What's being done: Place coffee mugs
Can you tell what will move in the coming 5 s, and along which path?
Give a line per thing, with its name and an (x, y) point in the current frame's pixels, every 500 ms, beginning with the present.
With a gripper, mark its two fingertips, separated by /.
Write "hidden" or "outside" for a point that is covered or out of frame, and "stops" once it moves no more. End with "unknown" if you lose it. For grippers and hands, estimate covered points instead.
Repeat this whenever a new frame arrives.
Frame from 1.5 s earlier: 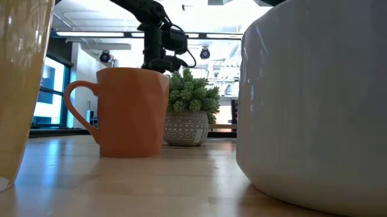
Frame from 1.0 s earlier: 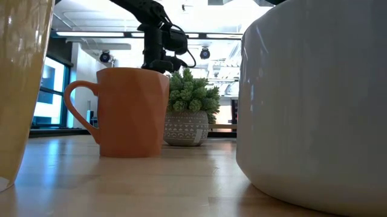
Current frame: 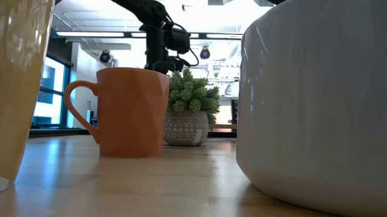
left gripper: (157, 97)/(161, 97) (158, 99)/(163, 99) (160, 101)/(164, 101) (159, 101)/(165, 101) (157, 98)/(166, 98) (157, 81)/(163, 80) (131, 52)/(135, 51) (107, 35)/(108, 26) (93, 26)/(90, 10) (95, 16)/(91, 11) (95, 13)/(90, 9)
right gripper: outside outside outside outside outside outside outside outside outside (198, 60)/(202, 63) (190, 68)/(194, 71)

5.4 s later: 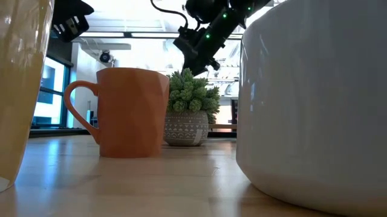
right gripper: (181, 77)/(187, 80) (180, 78)/(187, 81) (180, 79)/(188, 82) (180, 81)/(189, 84) (177, 79)/(187, 83) (183, 83)/(188, 85) (184, 84)/(188, 86) (179, 81)/(187, 85) (175, 80)/(186, 85) (172, 83)/(183, 88) (168, 80)/(179, 86)

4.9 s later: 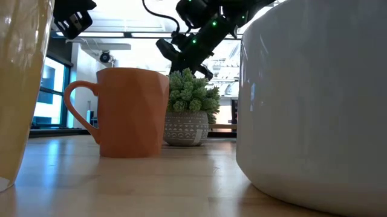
right gripper: (166, 79)/(177, 85) (174, 84)/(185, 88) (166, 82)/(177, 88) (163, 79)/(173, 85) (161, 76)/(171, 83) (163, 79)/(173, 85) (167, 83)/(177, 90) (164, 78)/(173, 85) (165, 80)/(174, 86) (163, 77)/(172, 84) (172, 76)/(184, 80)

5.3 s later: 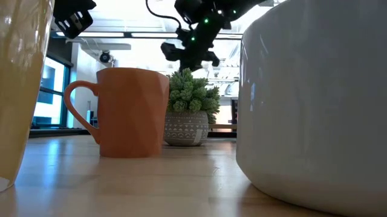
left gripper: (96, 5)/(92, 2) (96, 5)/(92, 2) (96, 5)/(92, 2) (96, 5)/(92, 2) (96, 5)/(92, 2) (96, 5)/(92, 2) (96, 6)/(92, 3) (95, 9)/(90, 4) (98, 19)/(90, 7) (116, 37)/(114, 22) (122, 69)/(126, 60)
right gripper: (178, 75)/(191, 78) (180, 80)/(192, 83) (182, 85)/(193, 88) (183, 88)/(193, 91) (182, 89)/(192, 92) (181, 90)/(191, 93) (182, 83)/(191, 86) (198, 59)/(201, 61) outside outside outside

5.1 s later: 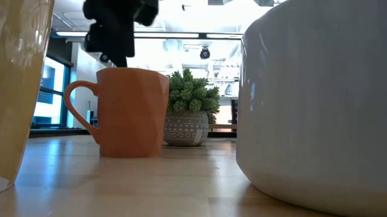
orange faceted mug: (123, 112) (117, 112) (112, 113) (112, 113) (112, 113) (112, 113) (116, 107) (127, 89) (147, 85) (166, 81) (183, 80)
left gripper: (123, 74)/(128, 65) (131, 77)/(138, 65) (134, 80)/(141, 65) (109, 84)/(115, 74) (106, 96)/(114, 88) (112, 108)/(120, 101) (120, 109)/(126, 104) (128, 91)/(133, 88) (145, 87)/(149, 85) (161, 84)/(166, 83) (176, 83)/(180, 82)

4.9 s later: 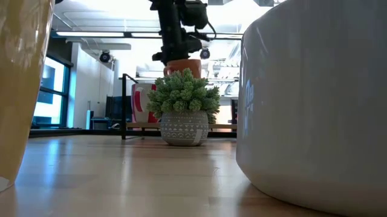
orange faceted mug: (183, 78) (185, 91) (185, 95) (184, 98) hidden hidden hidden hidden hidden hidden hidden
left gripper: (176, 82)/(180, 81) (176, 93)/(180, 92) (177, 99)/(181, 98) (175, 101)/(179, 101) (174, 104)/(178, 104) (174, 104)/(178, 104) (174, 98)/(180, 97) (174, 67)/(180, 64) (152, 29)/(158, 23) (87, 16)/(94, 6) (65, 30)/(76, 10)

